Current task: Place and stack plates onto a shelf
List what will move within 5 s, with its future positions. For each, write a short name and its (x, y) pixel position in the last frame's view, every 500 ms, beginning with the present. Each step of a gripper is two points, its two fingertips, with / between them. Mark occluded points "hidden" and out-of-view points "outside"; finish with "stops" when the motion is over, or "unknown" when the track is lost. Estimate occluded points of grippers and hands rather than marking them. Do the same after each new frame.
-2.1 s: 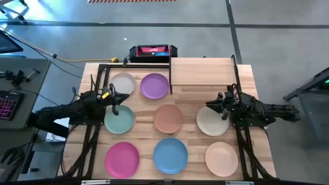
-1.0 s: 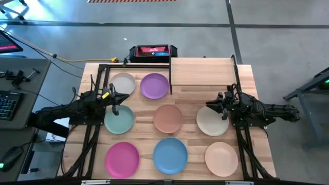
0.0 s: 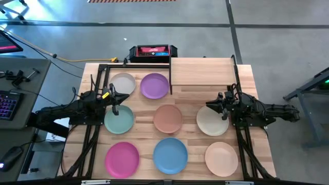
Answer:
robot's left gripper: (129, 96)/(129, 96) (129, 95)/(129, 95) (128, 92)/(128, 92) (126, 88)/(126, 88) (124, 85)/(124, 86) (116, 79)/(116, 79) (122, 76)/(122, 76) (133, 80)/(133, 80) (134, 83)/(134, 83) (134, 85)/(134, 85) (134, 86)/(134, 86)
robot's right gripper: (206, 105)/(206, 103) (206, 105)/(206, 103) (206, 105)/(206, 103) (206, 104)/(206, 102) (206, 103)/(206, 102) (214, 97)/(213, 95) (226, 92)/(225, 88) (219, 97)/(218, 93) (210, 106)/(211, 103) (204, 115)/(207, 114) (197, 124)/(200, 123)

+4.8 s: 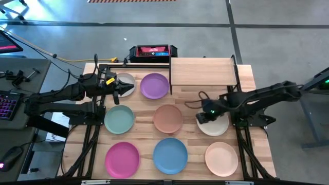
robot's right gripper: (199, 122)/(202, 121) (196, 125)/(199, 124) (195, 125)/(199, 124) (195, 126)/(198, 125) (196, 126)/(196, 126) (196, 124)/(196, 124) (195, 121)/(195, 121) (189, 121)/(192, 119) (191, 124)/(194, 123) (191, 125)/(194, 124) (193, 127)/(195, 126)

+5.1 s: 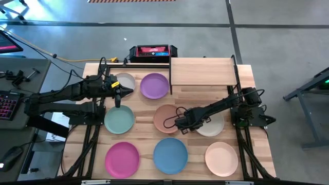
cream plate: (209, 121) (209, 121) (207, 122) (204, 119) (201, 115) (201, 106) (207, 92) (213, 77) (217, 69) stops
robot's right gripper: (194, 127)/(195, 126) (195, 128)/(195, 128) (195, 129)/(195, 129) (196, 126)/(196, 126) (195, 123)/(195, 123) (188, 115)/(188, 115) (190, 100)/(190, 100) (199, 78)/(199, 78) (212, 79)/(212, 79) (214, 81)/(214, 81) (213, 78)/(213, 78)

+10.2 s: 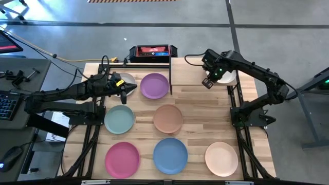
robot's left gripper: (137, 86)/(137, 86) (137, 86)/(137, 86) (137, 86)/(137, 86) (137, 86)/(137, 86) (137, 86)/(137, 86) (137, 85)/(137, 85) (137, 85)/(137, 85) (138, 82)/(138, 82) (142, 86)/(142, 86) (145, 84)/(145, 84) (149, 84)/(149, 84)
robot's right gripper: (210, 80)/(210, 80) (210, 81)/(212, 79) (209, 81)/(213, 77) (202, 83)/(204, 79) (198, 94)/(201, 90) (195, 102)/(198, 98) (194, 103)/(199, 100) stops

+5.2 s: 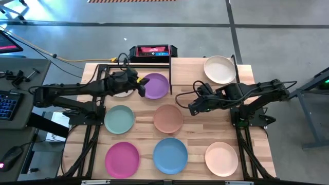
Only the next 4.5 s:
robot's left gripper: (149, 79)/(150, 79) (150, 66)/(150, 66) (147, 57)/(147, 57) (147, 52)/(147, 52) (147, 57)/(148, 58) (147, 70)/(148, 72) (150, 82)/(151, 86) (150, 92)/(151, 96) (150, 95)/(150, 99) (150, 96)/(150, 100)
robot's right gripper: (193, 104)/(197, 102) (193, 104)/(197, 102) (193, 103)/(197, 99) (193, 97)/(197, 92) stops

